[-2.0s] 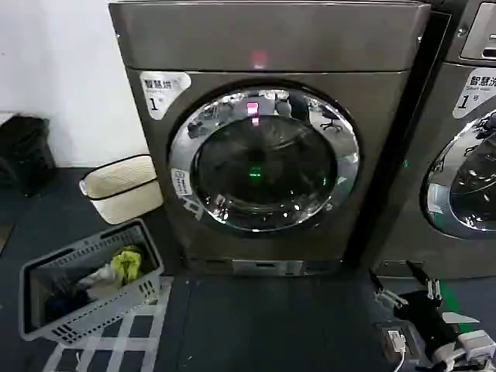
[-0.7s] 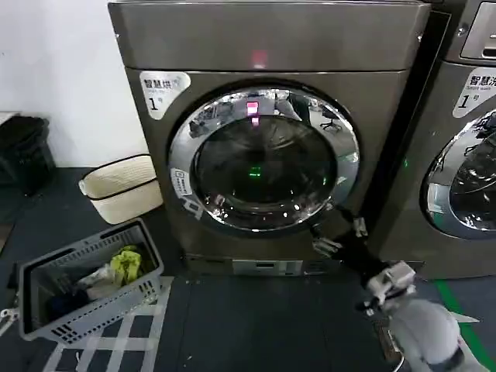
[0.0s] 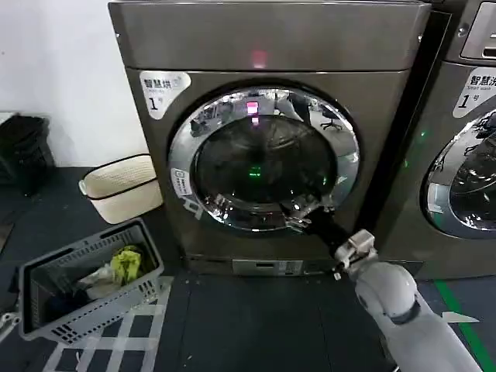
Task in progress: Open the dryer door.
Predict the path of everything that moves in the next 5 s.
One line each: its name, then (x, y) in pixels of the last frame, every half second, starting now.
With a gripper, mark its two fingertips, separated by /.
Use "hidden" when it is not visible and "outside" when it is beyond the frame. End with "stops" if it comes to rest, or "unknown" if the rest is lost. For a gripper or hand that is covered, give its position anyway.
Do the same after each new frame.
round chrome-rimmed glass dryer door: (264, 161) (264, 161) (264, 161) (264, 161) (264, 161) (264, 161) (264, 162) (262, 164) (261, 165) (258, 172) (257, 180)
left gripper: (0, 270)/(18, 267) (0, 272)/(19, 270) (0, 274)/(19, 271) (0, 274)/(19, 272) (0, 276)/(19, 274) (0, 278)/(19, 276) (0, 280)/(19, 278) (0, 281)/(19, 280) (0, 283)/(19, 282) (2, 267)/(28, 266) (6, 232)/(46, 226)
right gripper: (279, 204)/(308, 184) (254, 202)/(284, 178) (233, 195)/(265, 172) (208, 194)/(239, 170) (196, 193)/(224, 168) (183, 191)/(209, 167) (173, 194)/(198, 168) (168, 204)/(192, 175) (163, 214)/(187, 182) (160, 234)/(185, 196) (165, 261)/(187, 215)

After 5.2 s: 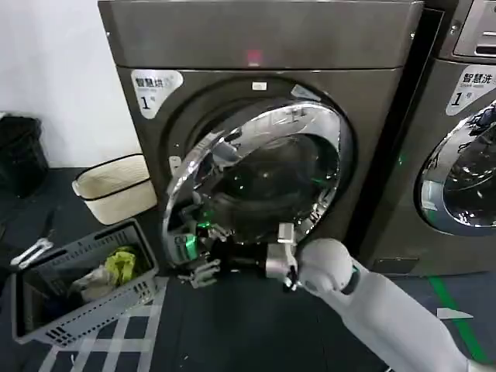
round chrome-rimmed glass dryer door: (257, 184) (266, 199) (272, 206) (273, 208) (291, 222) (346, 242) (430, 248) (437, 240) (443, 231) (449, 223) (449, 223)
left gripper: (8, 219)/(53, 211) (83, 173)/(121, 192) (143, 175)/(170, 205) (193, 179)/(210, 213) (247, 186)/(259, 224) (317, 199)/(328, 240) (403, 209)/(413, 253) (380, 209)/(395, 257) (358, 209)/(376, 260) (335, 209)/(358, 263) (201, 206)/(227, 236)
right gripper: (167, 272)/(188, 223) (189, 287)/(210, 236) (238, 262)/(261, 226) (359, 260)/(395, 239) (432, 263)/(477, 250) outside outside outside outside outside outside

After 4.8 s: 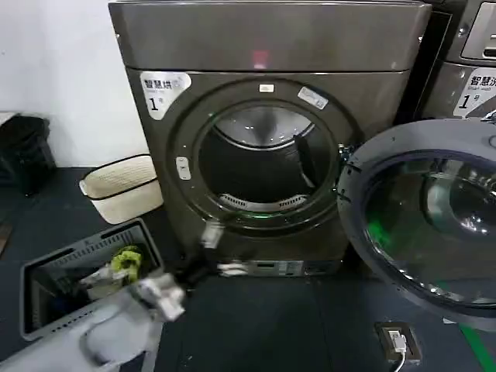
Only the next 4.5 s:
left gripper: (239, 212)/(262, 252) (145, 197)/(174, 212) (99, 202)/(118, 211) (72, 266)/(79, 284) (78, 284)/(85, 302) (77, 283)/(84, 301) (61, 281)/(68, 298) (53, 278)/(60, 296) (57, 279)/(64, 297) (60, 279)/(67, 297)

